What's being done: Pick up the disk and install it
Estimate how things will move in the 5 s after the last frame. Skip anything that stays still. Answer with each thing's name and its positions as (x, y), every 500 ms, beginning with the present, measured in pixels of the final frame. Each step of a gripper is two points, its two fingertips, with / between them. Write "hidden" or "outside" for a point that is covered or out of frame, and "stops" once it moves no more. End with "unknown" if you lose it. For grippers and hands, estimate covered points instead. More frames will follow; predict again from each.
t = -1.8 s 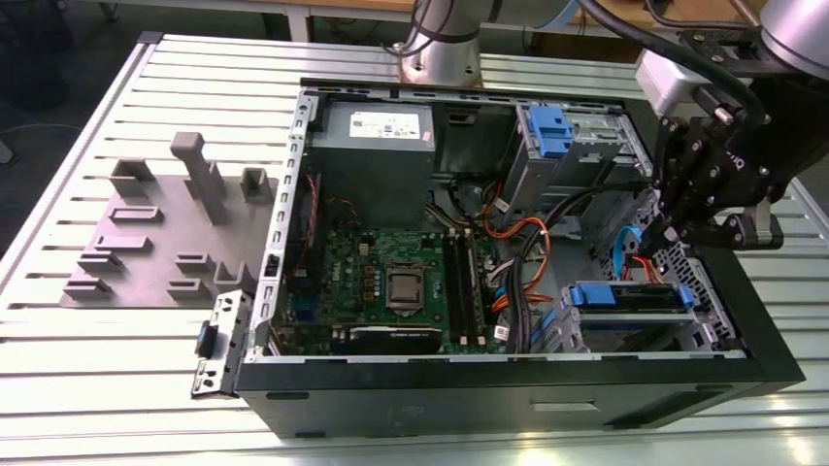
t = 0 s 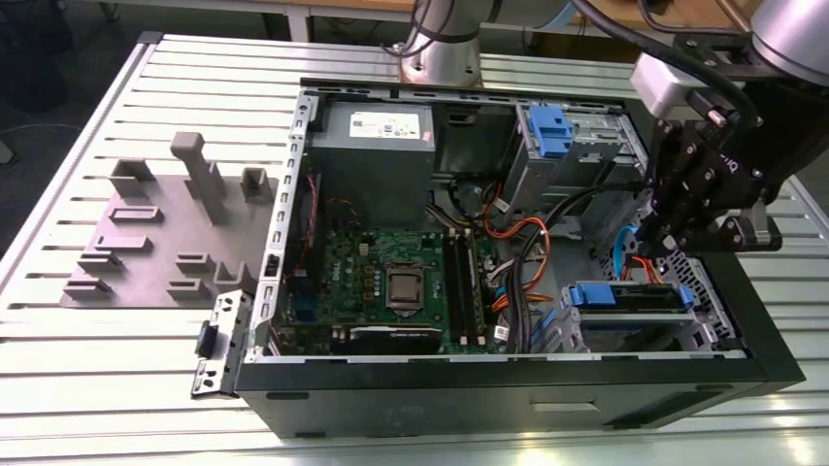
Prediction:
robot gripper: (636, 249)/(642, 256) (634, 249)/(641, 256) (632, 249)/(638, 257) (630, 251)/(636, 259) (628, 252)/(635, 260) (627, 253)/(634, 261) (625, 256)/(632, 264) (624, 259)/(630, 267) stops

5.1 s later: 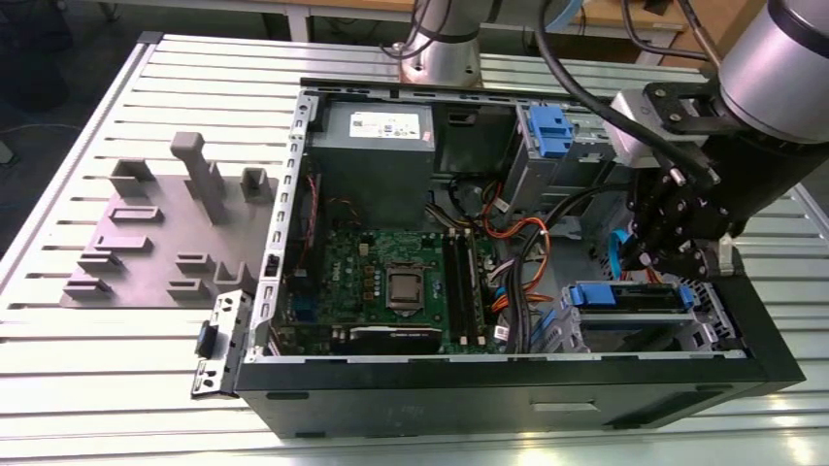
robot gripper: (619, 264)/(626, 272) (620, 267)/(626, 274) (621, 270)/(627, 278) (622, 276)/(628, 283) (623, 281)/(629, 289) (623, 284)/(630, 292) stops

